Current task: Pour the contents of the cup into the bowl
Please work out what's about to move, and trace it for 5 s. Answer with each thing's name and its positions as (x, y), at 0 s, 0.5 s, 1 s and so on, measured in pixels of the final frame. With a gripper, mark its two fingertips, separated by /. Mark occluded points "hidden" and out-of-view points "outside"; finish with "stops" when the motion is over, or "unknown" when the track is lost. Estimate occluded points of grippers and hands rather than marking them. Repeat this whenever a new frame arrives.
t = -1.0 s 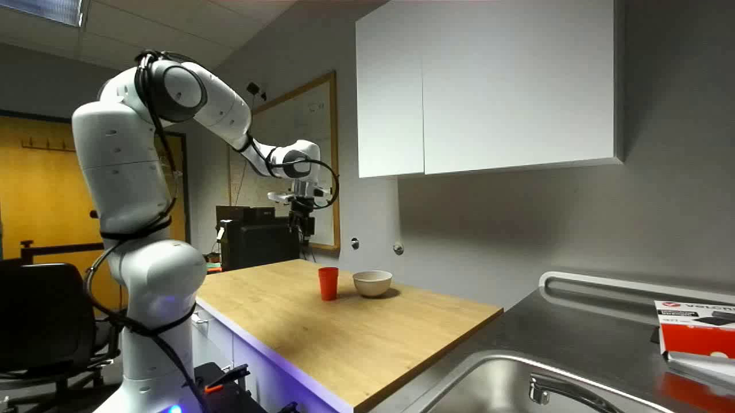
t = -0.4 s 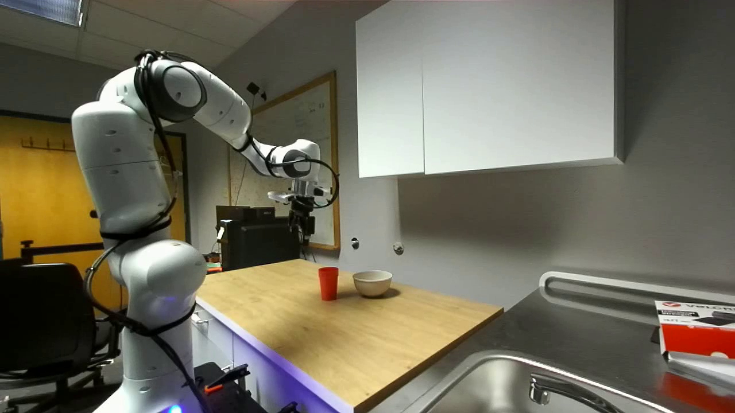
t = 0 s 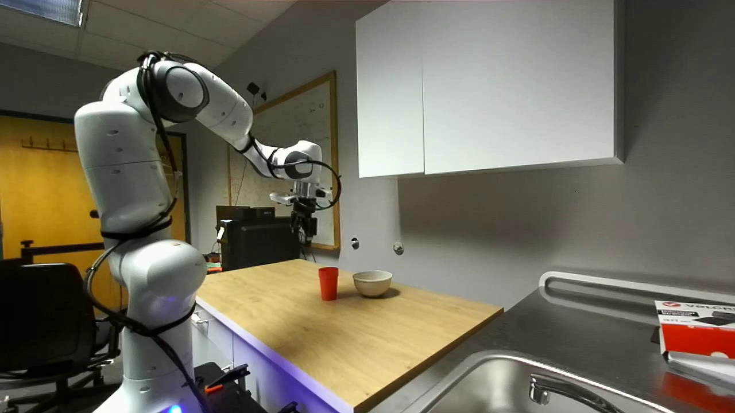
red plastic cup: (328, 283) (328, 283) (328, 283) (327, 283) (328, 282) (330, 277) (336, 265) (349, 258) (361, 249) (367, 247) (368, 250)
gripper: (308, 246)/(296, 241) (324, 253)/(310, 247) (330, 268)/(316, 261) (330, 280)/(317, 274) (326, 278)/(322, 276) (325, 271)/(325, 271) (330, 259)/(329, 259) (344, 251)/(342, 251) (357, 243)/(356, 242) (365, 236)/(364, 235) (367, 244)/(366, 242)

